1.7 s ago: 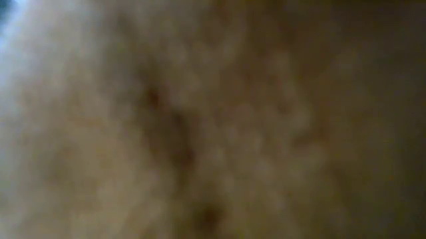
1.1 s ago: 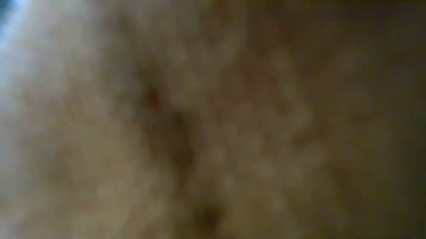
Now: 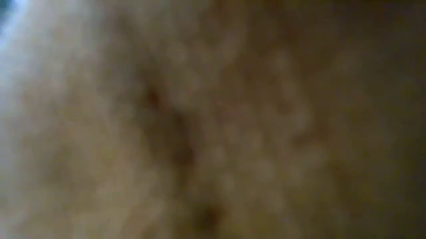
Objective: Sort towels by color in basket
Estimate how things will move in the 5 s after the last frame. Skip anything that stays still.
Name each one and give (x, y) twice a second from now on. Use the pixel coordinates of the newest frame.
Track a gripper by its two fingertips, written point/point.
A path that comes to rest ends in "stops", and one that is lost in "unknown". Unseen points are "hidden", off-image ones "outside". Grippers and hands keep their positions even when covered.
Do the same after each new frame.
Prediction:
mustard yellow towel: (213, 119) (213, 119) (213, 119) (213, 119) (213, 119) (183, 128) (176, 130) (176, 130) (176, 130) (183, 126) (186, 123)
right gripper: outside outside outside outside outside (274, 141)/(278, 139) (273, 143)/(280, 142) (271, 145)/(282, 144) (269, 145)/(282, 145) stops

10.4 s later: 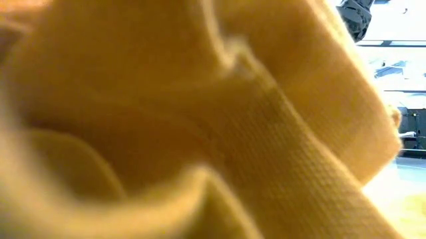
mustard yellow towel: (186, 123) (186, 123) (186, 123) (186, 123) (186, 123) (186, 123) (186, 129) (179, 149) (160, 144) (161, 144) (161, 133)
left gripper: outside outside outside outside outside outside outside (144, 53)/(142, 51) (141, 63)/(139, 61) (138, 90)/(136, 87) (143, 106)/(140, 102)
right gripper: (266, 150)/(277, 150) (266, 150)/(277, 150) (266, 150)/(277, 150) (266, 150)/(277, 150) (264, 151)/(273, 151) (254, 151)/(260, 151) (236, 150)/(240, 150) (210, 142)/(213, 142) (207, 128)/(210, 130) (182, 118)/(188, 122) (168, 105)/(173, 106)

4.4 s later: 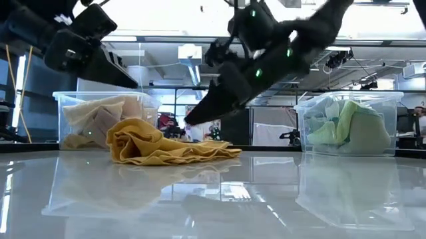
mustard yellow towel: (161, 146) (161, 135) (161, 124) (158, 114) (144, 105) (130, 96) (122, 90) (122, 92) (124, 97) (124, 95) (123, 92)
left gripper: (137, 86)/(135, 84) (142, 102)/(139, 99) (146, 119)/(143, 114) (147, 129)/(145, 124) (136, 115)/(137, 111) (124, 102)/(129, 99) (118, 89)/(123, 87) (122, 86)/(125, 84) (125, 92)/(128, 91) (124, 87)/(127, 86) (120, 71)/(123, 68)
right gripper: (185, 120)/(191, 125) (171, 107)/(176, 109) (157, 94)/(161, 94) (151, 84)/(155, 81) (180, 83)/(184, 83) (209, 83)/(213, 84) (228, 84)/(231, 86) (230, 86)/(233, 88) (230, 86)/(233, 88) (231, 87)/(234, 89) (237, 91)/(240, 93)

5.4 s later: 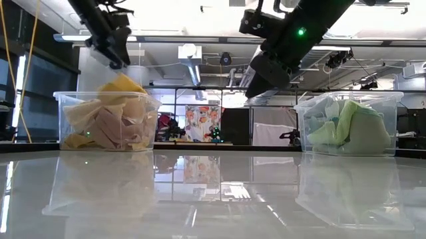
mustard yellow towel: (123, 94) (125, 106) stops
left gripper: (122, 68)/(128, 64) (120, 98)/(125, 97) (121, 95)/(126, 94) (123, 48)/(126, 43) (116, 23)/(112, 15) (118, 31)/(112, 22) (116, 42)/(109, 34) (108, 52)/(104, 48) (108, 56)/(106, 54) stops
right gripper: (246, 96)/(249, 98) (246, 96)/(249, 99) (245, 100)/(249, 102) (254, 99)/(257, 100) (309, 42)/(311, 39) (340, 33)/(343, 31) (355, 29)/(357, 27) (350, 43)/(353, 40) (349, 51)/(351, 49) (345, 55)/(348, 52) (337, 64)/(339, 62)

